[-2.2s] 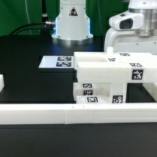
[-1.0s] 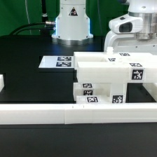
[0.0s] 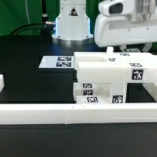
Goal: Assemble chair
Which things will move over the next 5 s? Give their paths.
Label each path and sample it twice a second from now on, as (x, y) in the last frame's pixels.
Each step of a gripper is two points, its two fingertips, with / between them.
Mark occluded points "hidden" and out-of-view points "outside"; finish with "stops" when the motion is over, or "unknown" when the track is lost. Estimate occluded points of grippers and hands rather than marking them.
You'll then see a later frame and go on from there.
white tagged cube nut: (133, 55) (129, 43) (124, 33) (120, 31) (126, 40) (126, 42) (117, 48) (119, 49) (119, 52) (116, 52) (116, 53)
gripper: (129, 56)/(140, 55) (126, 49)/(138, 48) (118, 36)/(131, 34) (116, 36)/(129, 35) (119, 45)/(134, 43) (118, 47)/(134, 45) (111, 53)/(126, 52) (113, 54)/(128, 53) (111, 58)/(127, 57) (102, 59)/(135, 57) (97, 52)/(134, 49)

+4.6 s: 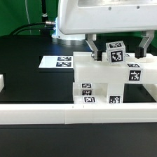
white tagged cube nut: (116, 53) (116, 53) (116, 53) (118, 52) (118, 52) (117, 52) (117, 53) (119, 53) (118, 52) (117, 52) (116, 52)
gripper: (102, 59)/(135, 57) (95, 49)/(133, 46) (94, 48)/(132, 45) (104, 53)/(133, 51) (109, 53)/(125, 52) (108, 53)/(124, 53) (109, 53)/(124, 53) (114, 53)/(127, 53) (110, 53)/(117, 54) (113, 53)/(117, 55) (110, 52)/(124, 55)

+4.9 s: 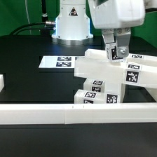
white tagged cube nut: (116, 52) (116, 52) (116, 52) (116, 52) (112, 52) (110, 52) (110, 52) (112, 53) (114, 52) stops
white tagged chair assembly: (119, 76) (119, 76) (119, 76) (119, 76) (116, 76) (115, 76) (118, 77) (122, 78) stops
gripper: (111, 52)/(122, 55) (104, 53)/(129, 54) (98, 55)/(134, 53) (97, 57)/(134, 54) (105, 56)/(120, 55) (102, 56)/(116, 56) (105, 56)/(116, 56) (107, 55)/(114, 56) (106, 54)/(121, 57) (103, 54)/(131, 55) (98, 54)/(134, 51)

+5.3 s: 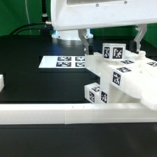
gripper: (94, 53)/(130, 51) (95, 52)/(130, 49) (93, 55)/(127, 51) (103, 54)/(117, 53) (104, 55)/(119, 55) (107, 54)/(120, 56) (109, 54)/(119, 57) (114, 54)/(119, 58) (108, 52)/(128, 60) (100, 53)/(134, 56) (97, 55)/(134, 54)

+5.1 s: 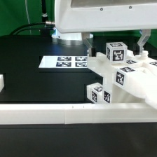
white tagged cube nut: (117, 53) (116, 53) (115, 53) (115, 53) (119, 53) (121, 54) (121, 54) stops
white tagged chair assembly: (125, 78) (125, 79) (124, 79) (124, 79) (127, 78) (128, 78) (128, 78) stops
gripper: (96, 55)/(133, 54) (104, 56)/(124, 55) (106, 56)/(121, 55) (108, 55)/(121, 56) (114, 55)/(124, 57) (110, 54)/(131, 59) (104, 53)/(138, 56) (104, 55)/(140, 53) (110, 55)/(131, 53) (113, 55)/(128, 54) (115, 55)/(130, 56)

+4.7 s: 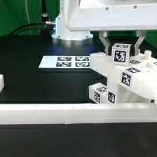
white tagged cube nut: (121, 54) (122, 54) (125, 54) (125, 54) (125, 54) (125, 54) (125, 54) (125, 54) (126, 55) (128, 55) (130, 55)
white tagged chair assembly: (129, 79) (130, 78) (131, 78) (131, 78) (131, 78) (131, 78) (132, 78) (133, 78) (134, 78) (134, 78) (135, 78)
gripper: (114, 55)/(130, 55) (117, 54)/(129, 56) (118, 54)/(135, 57) (110, 52)/(145, 54) (106, 55)/(142, 53) (107, 56)/(139, 53) (116, 55)/(131, 54) (118, 54)/(133, 55) (121, 53)/(136, 57) (114, 53)/(147, 57) (112, 54)/(149, 53)

